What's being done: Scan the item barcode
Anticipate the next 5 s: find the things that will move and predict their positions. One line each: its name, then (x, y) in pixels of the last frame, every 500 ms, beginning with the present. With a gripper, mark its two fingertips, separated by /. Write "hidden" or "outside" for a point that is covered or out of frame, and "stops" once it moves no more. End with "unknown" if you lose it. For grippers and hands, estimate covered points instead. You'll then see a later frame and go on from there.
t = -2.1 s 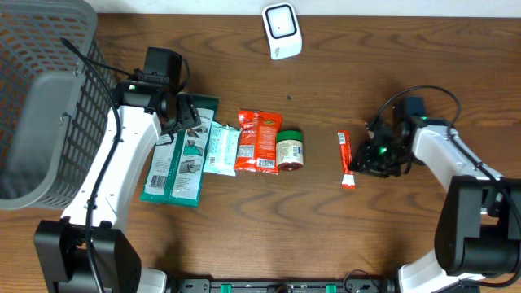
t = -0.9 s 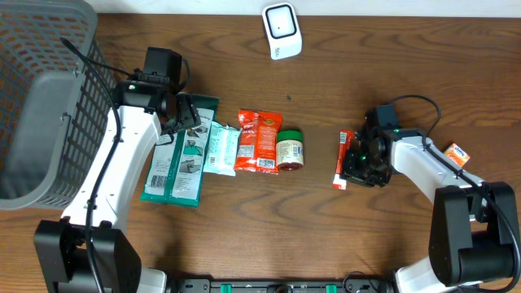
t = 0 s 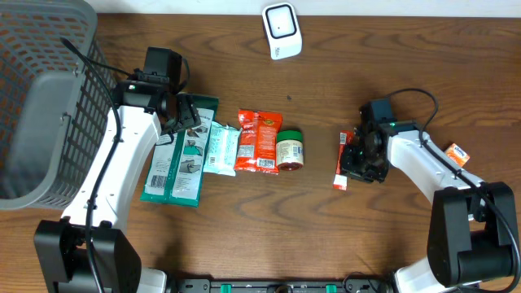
red stick sachet: (343, 160) (343, 160) (342, 160) (342, 160) (342, 160) (342, 160) (342, 160) (363, 158) (385, 157) stops
robot's right gripper: (342, 173)/(350, 176) (342, 174)/(349, 176) (340, 175)/(348, 177) (340, 172)/(349, 174) (338, 171)/(347, 174) (339, 170)/(347, 173) (342, 173)/(342, 173) (361, 166)/(361, 166) (385, 155)/(385, 155) (345, 154)/(345, 154) (372, 131)/(373, 131)

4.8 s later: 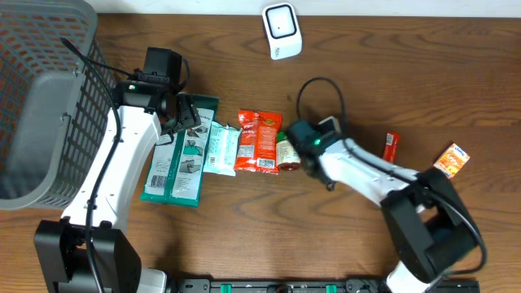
red stick sachet: (387, 161) (387, 161) (387, 161) (387, 161) (387, 161) (380, 151) (378, 148) stops
robot's right gripper: (353, 156)/(353, 156) (404, 130)/(405, 130) (386, 136)/(421, 146) (382, 153)/(399, 161) (386, 160)/(396, 164) (383, 146)/(386, 148) (370, 138)/(381, 143) (378, 149)/(386, 154) (376, 156)/(382, 159) (374, 154)/(380, 158) (371, 155)/(381, 161)

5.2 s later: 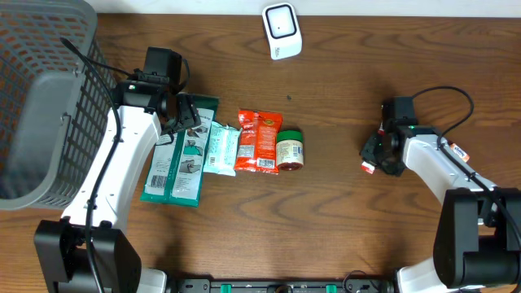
red stick sachet: (376, 146) (378, 145) (383, 144) (390, 143) (389, 140) (388, 138) (386, 141) (383, 144) (378, 146) (374, 145) (374, 143)
robot's right gripper: (368, 156)/(378, 162) (366, 156)/(376, 162) (377, 157)/(377, 157) (389, 158)/(389, 158) (390, 151)/(390, 151) (397, 152)/(397, 152) (402, 158)/(402, 158) (395, 164)/(396, 164) (387, 164)/(387, 164) (384, 164)/(384, 164) (390, 153)/(390, 153)

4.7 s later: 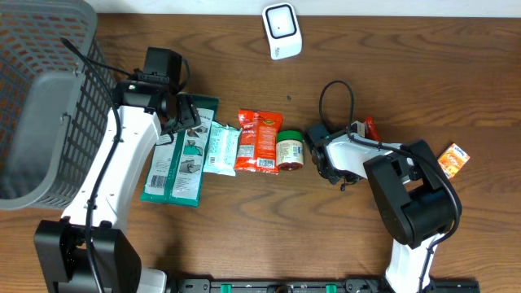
red stick sachet: (374, 144) (374, 143) (374, 141) (364, 137) (357, 134) (357, 134) (355, 133) (345, 137) (336, 146) stops
robot's right gripper: (384, 160)/(384, 160) (387, 154)/(387, 154) (378, 156)/(382, 155) (344, 149)/(357, 146) (346, 119)/(365, 122) (344, 134)/(356, 139) (346, 138)/(355, 140) (347, 124)/(347, 124) (344, 122)/(347, 123) (329, 138)/(337, 137) (328, 147)/(334, 146)

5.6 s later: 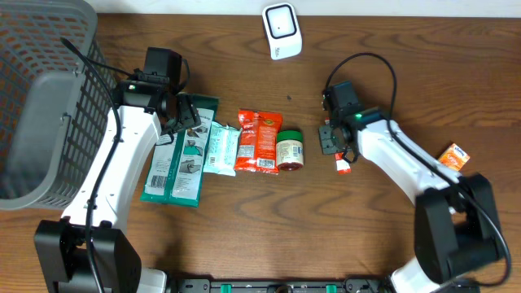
robot's right gripper: (331, 141)/(341, 140) (332, 152)/(341, 151) (335, 151)/(335, 151) (337, 137)/(337, 137) (333, 146)/(341, 148) (322, 150)/(332, 148) (325, 140)/(331, 139) (324, 141)/(331, 139) (324, 142)/(333, 140) (325, 150)/(334, 148) (328, 152)/(328, 152)

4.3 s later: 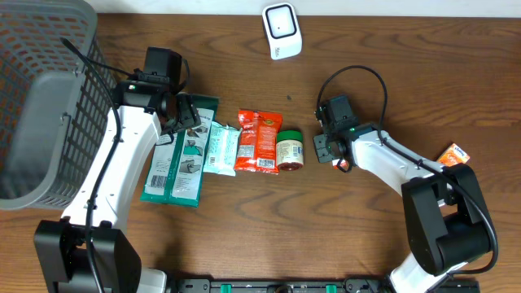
red stick sachet: (331, 142) (330, 148) (328, 154) (327, 155) (326, 153) (329, 148) (332, 136) (331, 127) (334, 116) (336, 100) (327, 102)
robot's left gripper: (154, 129)/(188, 118) (154, 129)/(188, 118) (154, 129)/(188, 118) (154, 129)/(188, 118) (154, 129)/(188, 118) (154, 129)/(188, 118) (154, 129)/(188, 118) (154, 129)/(188, 118) (185, 130)/(218, 119) (276, 119)/(301, 125) (301, 108)/(328, 123)
robot's right gripper: (323, 148)/(334, 145) (330, 150)/(330, 150) (327, 138)/(327, 138) (324, 148)/(334, 147) (320, 150)/(327, 149) (324, 147)/(324, 147) (333, 130)/(333, 130) (332, 122)/(332, 122) (336, 117)/(336, 117) (342, 95)/(342, 95) (326, 85)/(326, 85)

